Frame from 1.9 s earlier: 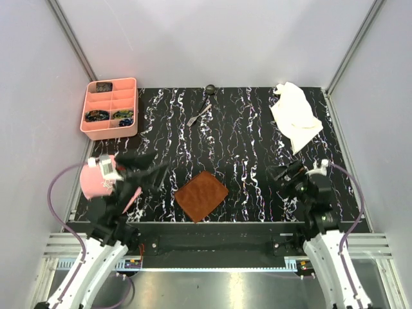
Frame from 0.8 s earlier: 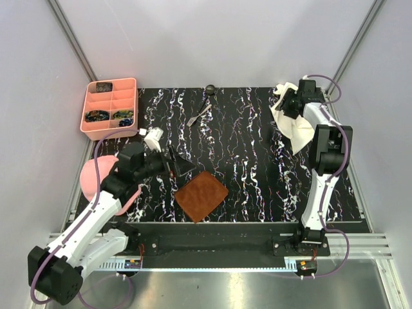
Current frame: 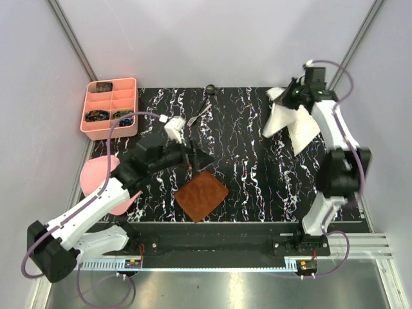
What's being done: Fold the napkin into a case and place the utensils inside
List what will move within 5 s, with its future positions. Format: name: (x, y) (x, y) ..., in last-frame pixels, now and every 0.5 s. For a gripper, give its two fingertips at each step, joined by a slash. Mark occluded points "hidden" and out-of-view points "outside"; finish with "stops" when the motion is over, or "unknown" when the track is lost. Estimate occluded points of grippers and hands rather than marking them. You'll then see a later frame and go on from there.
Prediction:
white cloth napkin: (292, 120) (252, 145) (279, 149) (283, 161) (285, 167) (280, 175) (272, 185) (266, 192) (265, 191) (266, 190) (277, 169)
robot's left gripper: (201, 156)/(215, 159) (237, 120)/(256, 130) (265, 137)/(286, 162) (275, 133)/(299, 153) (285, 131)/(304, 143) (268, 155)/(268, 155) (243, 204)/(243, 204) (239, 211)/(239, 211) (239, 214)/(239, 214) (240, 214)/(240, 214) (275, 155)/(275, 155)
robot's right gripper: (276, 102)/(276, 102) (287, 82)/(287, 82) (300, 97)/(300, 97) (303, 114)/(303, 114) (303, 120)/(303, 120) (288, 135)/(296, 143) (263, 158)/(278, 165) (246, 169)/(260, 173) (232, 183)/(245, 188) (236, 189)/(236, 189) (303, 134)/(303, 134)

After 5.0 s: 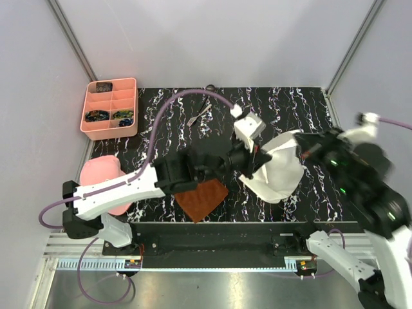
white cloth napkin: (277, 169) (302, 198) (294, 161) (280, 113) (306, 155) (253, 165) (231, 167) (230, 168) (231, 168) (248, 157) (288, 162)
robot's left gripper: (271, 157)/(271, 157) (307, 181)/(307, 181) (294, 129)/(294, 129) (280, 93)/(280, 93) (313, 133)/(313, 133) (252, 86)/(252, 86) (223, 120)/(223, 120) (222, 113)/(222, 113) (222, 115)/(222, 115) (238, 116)/(238, 116) (245, 136)/(245, 136)
robot's right gripper: (297, 133)/(297, 133) (350, 160)/(350, 160) (337, 109)/(337, 109) (312, 70)/(312, 70) (379, 116)/(379, 116) (322, 76)/(322, 76) (267, 121)/(277, 123) (247, 152)/(255, 155) (247, 150)/(247, 150) (287, 125)/(287, 125) (368, 141)/(368, 141)

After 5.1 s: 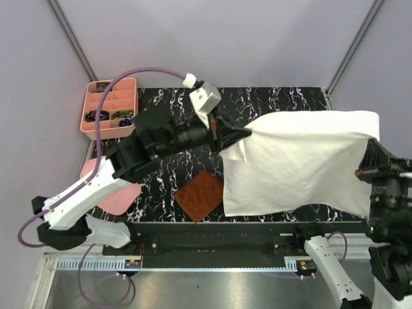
white cloth napkin: (298, 164) (269, 150) (272, 150) (272, 150) (272, 150) (274, 150) (277, 150) (281, 149) stops
robot's left gripper: (251, 129)/(251, 129) (239, 95)/(239, 95) (212, 96)/(226, 94) (250, 139)/(256, 139) (245, 161)/(246, 161) (237, 162)/(239, 163) (215, 140)/(218, 141) (240, 155)/(243, 156) (240, 145)/(243, 145) (235, 124)/(236, 124) (238, 126)/(240, 124)
robot's right gripper: (373, 138)/(373, 138) (321, 102)/(321, 102) (307, 104)/(325, 107) (306, 118)/(324, 124) (320, 111)/(324, 114) (310, 120)/(311, 121) (314, 110)/(315, 111) (311, 95)/(318, 100) (304, 111)/(315, 119) (275, 120)/(291, 126) (275, 127)/(293, 129)

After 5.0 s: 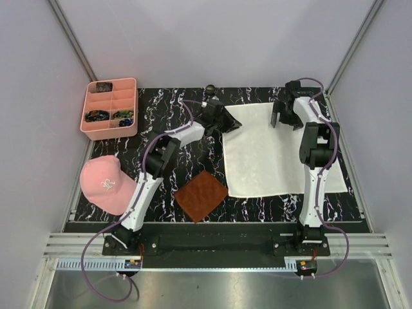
robot's left gripper: (238, 126)/(240, 124) (236, 116)/(237, 114) (231, 112)/(235, 107) (248, 125)/(256, 122) (242, 165)/(251, 167) (237, 172)/(247, 176) (233, 170)/(244, 175) (235, 187)/(242, 195) (238, 181)/(244, 189) (237, 187)/(243, 195) (240, 186)/(241, 187)
robot's right gripper: (275, 127)/(293, 129) (274, 120)/(292, 121) (279, 121)/(297, 125) (334, 160)/(346, 174) (340, 172)/(348, 183) (337, 177)/(343, 186) (341, 179)/(341, 180) (350, 174)/(350, 174) (349, 173)/(349, 173) stops

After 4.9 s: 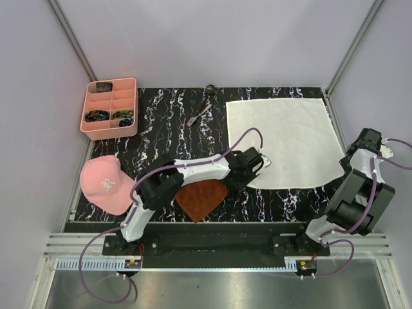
white cloth napkin: (283, 144) (283, 138) (318, 147) (309, 169) (289, 166) (284, 158) (284, 163) (285, 167) (286, 169) stops
robot's left gripper: (240, 186)/(242, 188) (238, 179)/(238, 179) (256, 150)/(256, 150) (238, 124)/(238, 124) (234, 110)/(234, 110) (235, 115)/(235, 115) (238, 145)/(238, 145) (234, 161)/(234, 161) (234, 173)/(234, 173) (232, 178)/(232, 178) (230, 182)/(230, 182)
robot's right gripper: (348, 172)/(348, 172) (353, 159)/(353, 159) outside (399, 105)/(399, 105) (339, 109)/(339, 109) (336, 114)/(336, 114) (351, 128)/(351, 128) (343, 161)/(343, 161) (348, 170)/(348, 170) (342, 181)/(342, 181) (341, 187)/(341, 187)

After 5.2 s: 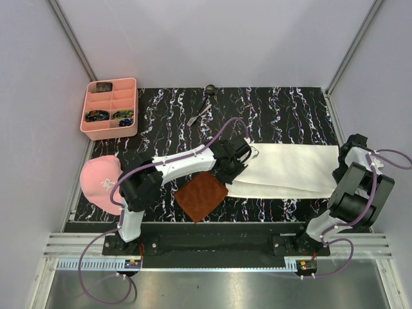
white cloth napkin: (286, 171) (287, 174) (288, 177) (288, 177) (288, 177) (286, 175) (271, 157) (267, 151) stops
robot's left gripper: (231, 183)/(231, 183) (232, 185)/(232, 185) (233, 187)/(233, 187) (229, 184)/(236, 190) (242, 158)/(245, 159) (235, 151)/(237, 151) (222, 125)/(226, 123) (207, 118)/(213, 117) (205, 149)/(210, 148) (206, 154)/(211, 154) (208, 154)/(213, 154)
robot's right gripper: (341, 189)/(341, 189) (346, 192)/(346, 192) (350, 191)/(350, 191) (347, 181)/(356, 194) (325, 149)/(334, 158) (315, 149)/(324, 157) (300, 131)/(309, 139) (298, 131)/(314, 143) (320, 176)/(328, 187) (323, 180)/(328, 188) (318, 178)/(322, 184)

